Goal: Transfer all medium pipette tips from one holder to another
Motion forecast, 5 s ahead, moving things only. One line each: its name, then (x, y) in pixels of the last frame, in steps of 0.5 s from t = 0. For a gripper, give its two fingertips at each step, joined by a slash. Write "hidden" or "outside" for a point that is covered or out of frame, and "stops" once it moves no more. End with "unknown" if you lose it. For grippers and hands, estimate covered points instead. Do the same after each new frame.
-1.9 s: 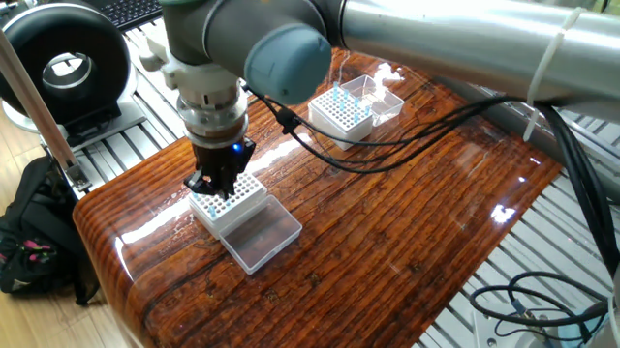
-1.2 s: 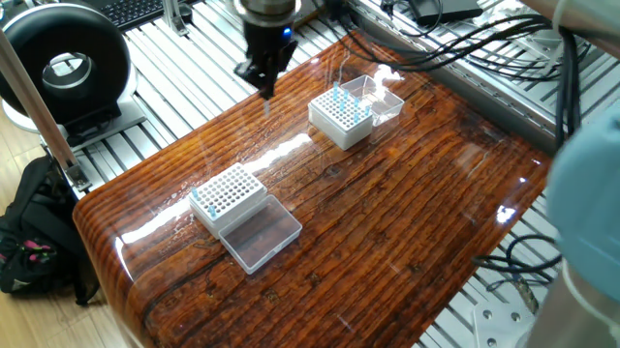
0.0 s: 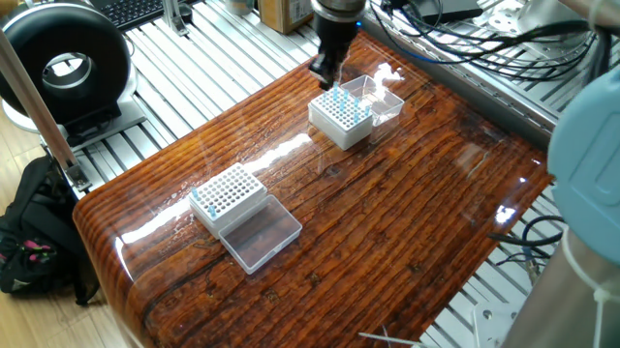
blue pipette tip: (325, 96) (335, 102) (343, 108) (344, 112) (344, 113) (344, 113) (344, 113) (344, 113) (344, 119) (344, 127) (344, 127)
gripper: (324, 88)/(324, 88) (339, 95)/(339, 94) (343, 99)/(343, 99) (344, 104)/(345, 103) (345, 104)/(345, 104) (343, 107)/(346, 102) (340, 113)/(350, 99) (337, 112)/(346, 100) (308, 116)/(316, 108) (284, 134)/(294, 126) (278, 144)/(288, 136)

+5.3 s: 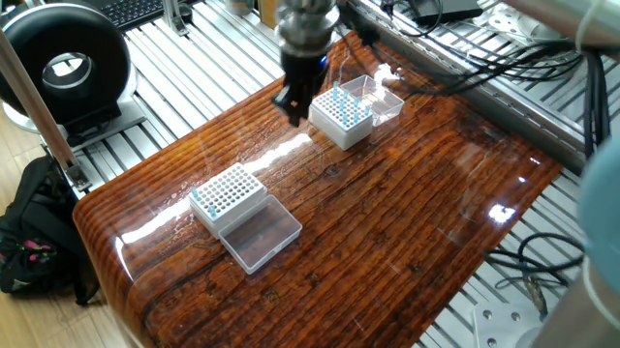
gripper: (279, 143)/(289, 134) (277, 148)/(287, 138) (267, 162)/(276, 151) (231, 197)/(244, 187) (213, 218)/(227, 209) (207, 218)/(223, 208) (205, 213)/(220, 203) (207, 212)/(220, 204) (209, 212)/(218, 205) stops

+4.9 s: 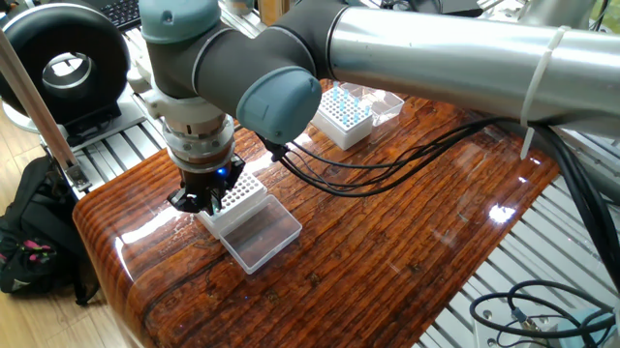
blue pipette tip: (215, 217) (209, 200) (207, 196) (212, 164) (223, 146) (225, 142) (246, 120) (252, 115) (316, 87) (325, 93) (329, 95)
gripper: (209, 212)/(218, 205) (210, 211)/(216, 207) (208, 210)/(214, 206) (203, 197)/(209, 194) (201, 177)/(207, 174) (216, 138)/(217, 137) (245, 108)/(245, 108) (250, 106)/(251, 105) (262, 94)/(262, 94) (302, 79)/(302, 78) (322, 76)/(322, 76)

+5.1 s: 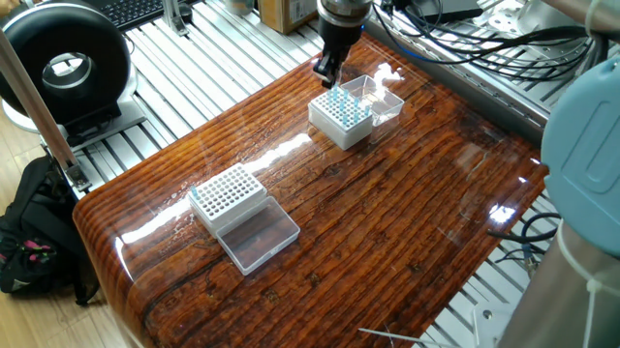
blue pipette tip: (329, 95) (329, 96) (329, 96) (329, 99) (329, 100) (329, 100) (329, 109) stops
gripper: (326, 86)/(327, 86) (327, 89)/(327, 89) (327, 90)/(327, 89) (326, 93)/(328, 89) (324, 98)/(330, 89) (321, 99)/(328, 89) (293, 102)/(300, 95) (256, 124)/(263, 120) (249, 134)/(251, 133) (243, 141)/(248, 137) (203, 161)/(214, 153)

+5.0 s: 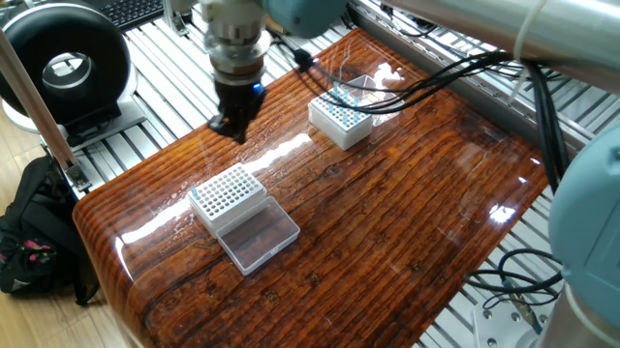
gripper: (222, 150)/(230, 144) (190, 175)/(205, 165) (178, 194)/(209, 174) (179, 196)/(208, 174) (181, 194)/(209, 173) (179, 192)/(202, 175) (182, 193)/(202, 178) (185, 195)/(202, 182) (187, 195)/(202, 184) stops

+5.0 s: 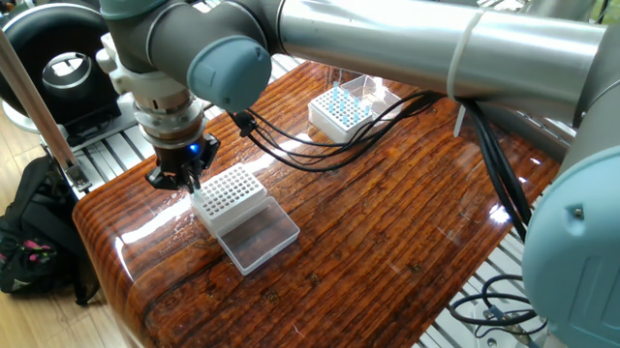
blue pipette tip: (198, 199) (196, 192) (192, 174) (211, 139) (215, 132) (215, 132) (229, 124) (263, 102) (276, 95) (276, 95) (320, 89)
gripper: (192, 191)/(197, 187) (190, 181)/(194, 178) (187, 163)/(189, 161) (203, 131)/(203, 130) (239, 105)/(240, 105) (244, 101)/(244, 101) (267, 88)/(267, 88) (294, 74)/(294, 74) (309, 74)/(309, 73) (316, 81)/(317, 81) (319, 84)/(320, 83)

